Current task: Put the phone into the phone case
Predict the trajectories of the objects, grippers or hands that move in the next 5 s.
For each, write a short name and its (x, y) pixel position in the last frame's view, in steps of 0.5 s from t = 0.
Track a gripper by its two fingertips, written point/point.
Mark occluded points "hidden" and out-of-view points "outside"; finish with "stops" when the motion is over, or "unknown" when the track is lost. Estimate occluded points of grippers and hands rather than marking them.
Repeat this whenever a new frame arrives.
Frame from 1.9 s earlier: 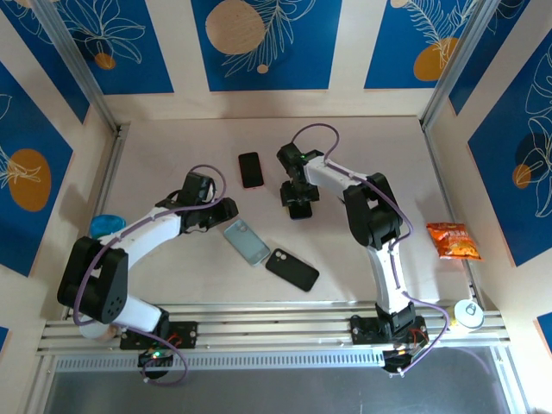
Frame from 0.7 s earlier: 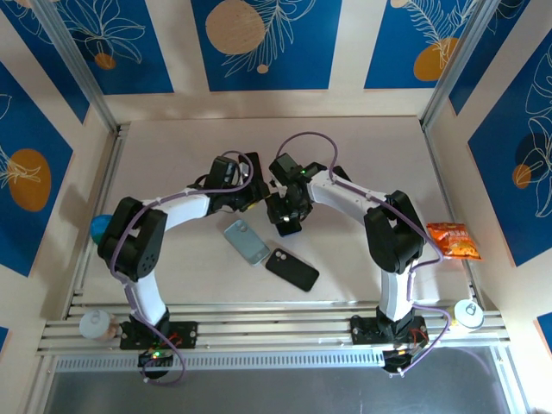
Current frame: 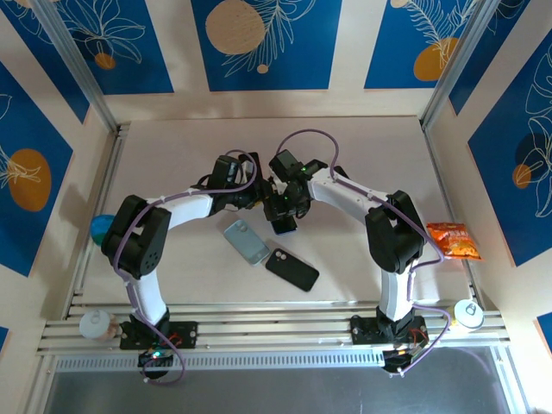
blue-edged phone: (279, 214) (280, 212) (281, 210) (284, 198) (286, 185) (289, 173) (292, 182) (295, 191) (297, 196) (301, 196) (302, 196)
robot's left gripper: (267, 198)/(275, 193) (269, 198)/(274, 194) (273, 194)/(274, 193) (268, 184)/(269, 184) (273, 167)/(274, 166) (273, 163)/(274, 162) (268, 182)/(276, 176) (246, 205)/(259, 199) (236, 262)/(249, 257) (248, 269)/(254, 267) (259, 262)/(265, 260)
robot's right gripper: (273, 216)/(289, 211) (273, 215)/(289, 211) (273, 212)/(289, 209) (282, 204)/(304, 209) (292, 183)/(301, 196) (299, 177)/(301, 181) (304, 178)/(304, 180) (311, 187)/(312, 189) (312, 191)/(312, 192) (315, 192)/(316, 193) (317, 192)/(317, 193)

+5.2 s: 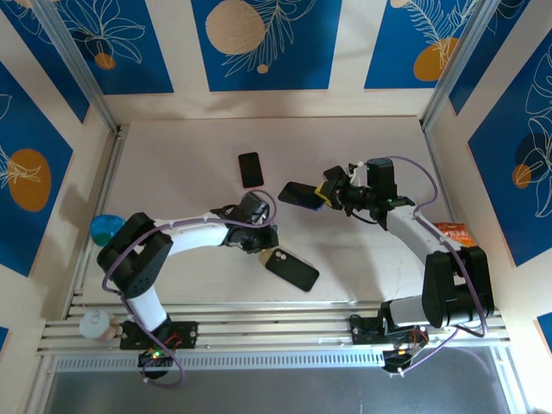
blue-edged phone: (302, 196) (290, 203) (274, 212) (256, 222) (251, 226) stops
robot's left gripper: (271, 247)/(276, 245) (254, 242)/(259, 241) (227, 238)/(231, 235) (226, 231)/(229, 228) (227, 228)/(229, 226) (227, 230)/(229, 228) (226, 229)/(229, 227) (225, 226)/(228, 224) (223, 224)/(226, 222) stops
robot's right gripper: (317, 191)/(318, 193) (303, 196)/(304, 197) (272, 215)/(274, 216) (263, 217)/(264, 218) (261, 217)/(262, 218) (261, 219)/(262, 220) (259, 219)/(260, 220) (258, 219)/(259, 220) (256, 222)/(268, 228) (253, 218)/(269, 225) (254, 212)/(272, 219)

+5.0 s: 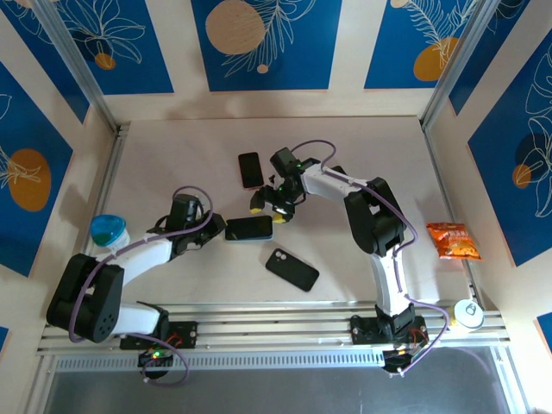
robot's left gripper: (221, 225)/(224, 223) (221, 225)/(224, 223) (233, 223)/(236, 221) (235, 222)/(238, 221) (234, 224)/(237, 223) stops
robot's right gripper: (254, 212)/(272, 220) (256, 208)/(273, 215) (273, 225)/(273, 225) (272, 233)/(272, 233) (271, 234)/(271, 234) (270, 238)/(270, 238) stops

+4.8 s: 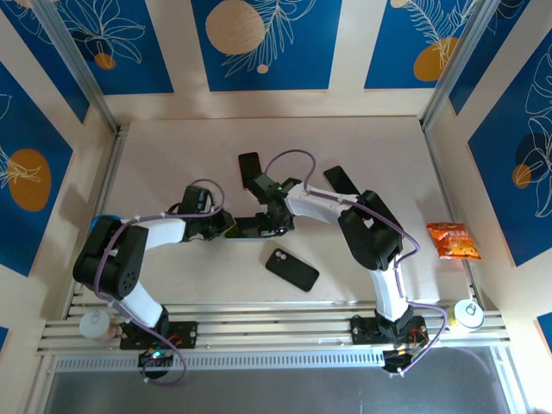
blue-edged phone: (248, 228) (248, 228) (248, 228) (248, 228) (248, 228) (248, 228) (248, 228) (256, 223) (291, 212) stops
translucent light blue phone case: (248, 229) (248, 229) (248, 229) (248, 229) (248, 229) (248, 229) (248, 229) (256, 224) (291, 213) stops
robot's left gripper: (231, 225)/(233, 223) (231, 225)/(233, 223) (231, 224)/(233, 223) (231, 224)/(233, 223) (224, 220)/(227, 218) (229, 225)/(232, 223) (231, 231)/(233, 230) (242, 219)/(245, 217) (289, 194)/(292, 193) (276, 181)/(279, 179) (256, 192)/(259, 190)
robot's right gripper: (269, 240)/(269, 240) (269, 240)/(269, 240) (269, 241)/(269, 241) (269, 237)/(269, 237) (268, 208)/(268, 208) (271, 220)/(271, 220) (270, 224)/(270, 224) (281, 223)/(281, 223) (302, 231)/(302, 231) (294, 235)/(294, 235) (295, 238)/(295, 238)

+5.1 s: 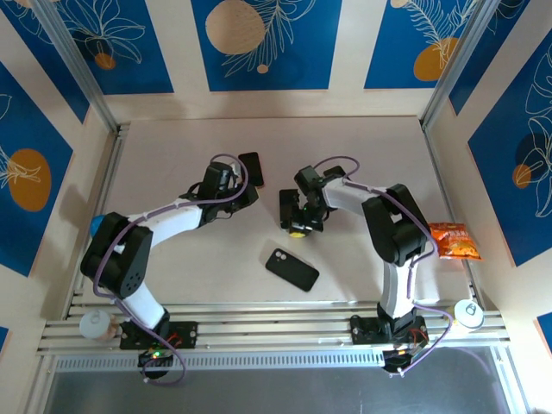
blue-edged phone: (289, 209) (281, 187) (276, 174) (275, 170) stops
translucent light blue phone case: (289, 210) (281, 188) (276, 175) (275, 171) stops
black phone: (342, 185) (342, 185) (342, 185) (342, 185) (342, 185) (339, 185) (336, 186) (336, 186) (335, 186) (316, 207) (300, 221)
robot's left gripper: (255, 196)/(257, 194) (250, 196)/(253, 194) (244, 201)/(247, 199) (241, 210)/(244, 209) (240, 217)/(243, 216) (239, 217)/(242, 216) (238, 219)/(242, 218) (238, 221)/(241, 220) (237, 222)/(240, 221) (240, 226)/(249, 223) (260, 213)/(270, 208)
robot's right gripper: (294, 234)/(294, 234) (287, 205)/(287, 205) (281, 189)/(281, 189) (313, 180)/(327, 185) (346, 182)/(362, 191) (333, 186)/(351, 194) (324, 183)/(349, 186) (325, 187)/(347, 187) (326, 187)/(343, 186) (309, 208)/(325, 205) (292, 221)/(308, 217)

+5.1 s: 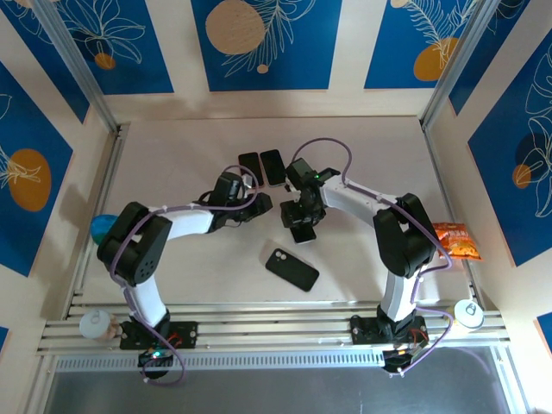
black phone: (298, 223) (296, 223) (296, 222) (296, 218) (294, 199) (298, 191) (302, 186) (304, 211) (304, 255) (302, 268) (300, 271)
robot's left gripper: (263, 210)/(273, 205) (276, 210)/(283, 205) (282, 209)/(288, 204) (288, 205)/(288, 205) (281, 188)/(282, 187) (287, 174)/(287, 174) (284, 174)/(285, 173) (274, 190)/(282, 185) (258, 211)/(267, 209) (257, 233)/(265, 232) (262, 242)/(269, 240)
robot's right gripper: (291, 222)/(307, 218) (288, 223)/(304, 219) (285, 221)/(301, 217) (285, 219)/(299, 216) (302, 221)/(319, 230) (306, 194)/(314, 209) (316, 188)/(317, 191) (320, 194)/(321, 195) (322, 247)/(323, 248) (321, 274)/(322, 275) (320, 264)/(321, 265)

